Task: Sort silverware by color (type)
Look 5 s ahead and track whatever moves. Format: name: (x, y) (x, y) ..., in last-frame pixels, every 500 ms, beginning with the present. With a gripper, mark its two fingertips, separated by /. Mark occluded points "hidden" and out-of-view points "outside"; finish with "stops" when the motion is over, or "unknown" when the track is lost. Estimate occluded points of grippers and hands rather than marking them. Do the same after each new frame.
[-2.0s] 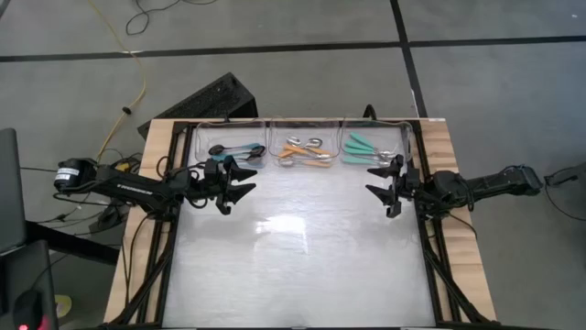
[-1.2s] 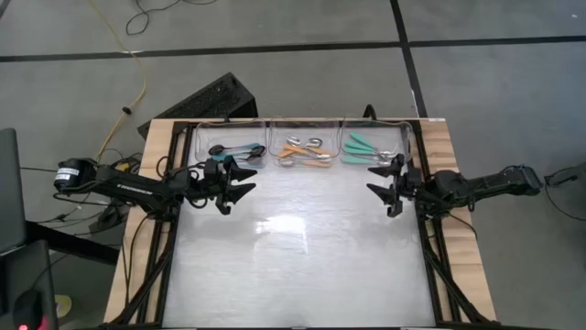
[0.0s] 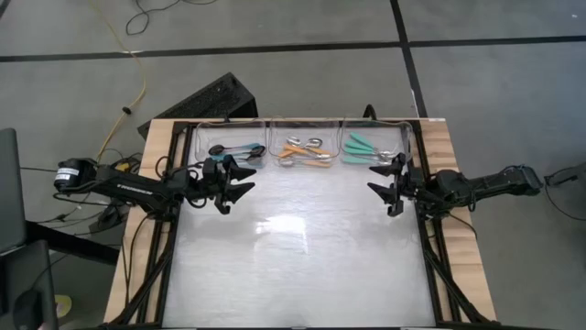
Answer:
robot's left gripper: (256, 171)/(255, 182) (257, 172)/(256, 184) (257, 173)/(257, 184) (257, 173)/(257, 184) (257, 173)/(257, 184) (257, 173)/(257, 184) (258, 173)/(257, 185) (251, 171)/(248, 183) (239, 166)/(238, 178) (240, 169)/(241, 181) (237, 173)/(237, 184)
robot's right gripper: (367, 183)/(369, 167) (367, 184)/(369, 167) (367, 184)/(369, 167) (367, 184)/(368, 168) (366, 185)/(368, 168) (366, 185)/(368, 168) (366, 185)/(368, 168) (372, 180)/(374, 163) (385, 168)/(389, 152) (377, 175)/(382, 159) (371, 181)/(376, 166)

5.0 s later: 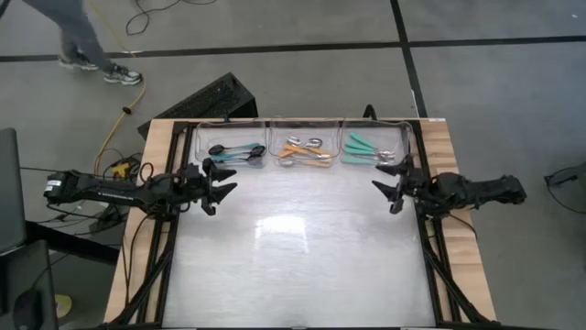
robot's left gripper: (237, 173)/(237, 184) (239, 188)/(236, 201) (241, 195)/(238, 208) (243, 195)/(242, 207) (240, 192)/(237, 206) (225, 189)/(223, 202) (227, 194)/(225, 208) (228, 197)/(226, 210) (225, 195)/(222, 210) (228, 192)/(227, 206) (230, 191)/(228, 204)
robot's right gripper: (371, 181)/(376, 166) (367, 198)/(367, 183) stops

